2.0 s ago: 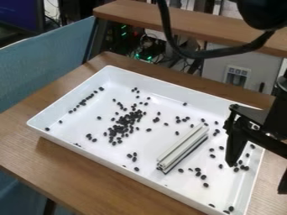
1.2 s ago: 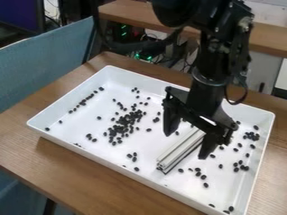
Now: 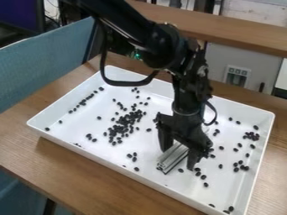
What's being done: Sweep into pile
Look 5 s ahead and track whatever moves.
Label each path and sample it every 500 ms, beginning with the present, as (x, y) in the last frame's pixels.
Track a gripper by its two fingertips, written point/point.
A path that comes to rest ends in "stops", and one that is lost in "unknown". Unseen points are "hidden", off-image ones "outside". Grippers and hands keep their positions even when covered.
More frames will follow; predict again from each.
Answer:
silver aluminum bar: (183, 149) (189, 148) (225, 147) (235, 154) (239, 157) (193, 145) (135, 134) (82, 121) (117, 125) (174, 139) (215, 166)
black beans: (146, 131) (146, 131) (146, 131) (146, 131) (146, 131) (142, 130) (130, 127) (113, 124) (110, 124) stops
black robot gripper: (164, 152)/(190, 170) (174, 152)/(190, 163) (213, 153)/(231, 161) (223, 160)/(242, 168) (227, 163)/(246, 170) (182, 150)/(198, 157) (125, 138)/(140, 144) (71, 128)/(87, 131) (107, 130)/(122, 134) (164, 143)/(180, 149) (205, 171)/(223, 179)

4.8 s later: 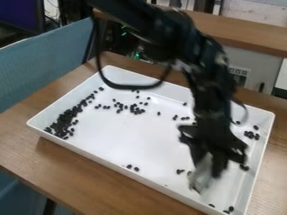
silver aluminum bar: (208, 164) (226, 170) (229, 172) (207, 169) (185, 167) (117, 141) (91, 121) (154, 125) (217, 129) (238, 141) (228, 139)
black beans: (110, 124) (110, 124) (109, 124) (109, 123) (108, 123) (102, 121) (99, 120) stops
black robot gripper: (198, 169)/(216, 177) (215, 174)/(234, 182) (217, 176)/(236, 185) (196, 174)/(213, 183) (174, 173)/(191, 181) (106, 146)/(121, 153) (82, 122)/(98, 127) (144, 128)/(160, 133) (207, 133)/(223, 139) (227, 145)/(245, 151) (218, 142)/(235, 148)

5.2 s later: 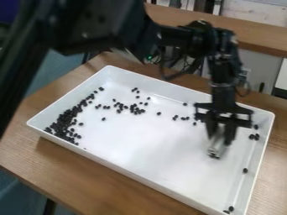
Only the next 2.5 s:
silver aluminum bar: (221, 136) (168, 126) (117, 116) (117, 111) (151, 123) (157, 128)
black beans: (98, 120) (93, 119) (87, 118) (85, 118) stops
black robot gripper: (211, 140)/(227, 145) (159, 129)/(174, 133) (108, 120)/(124, 123) (108, 114)/(124, 117) (141, 127)/(157, 132) (144, 132)/(164, 137)

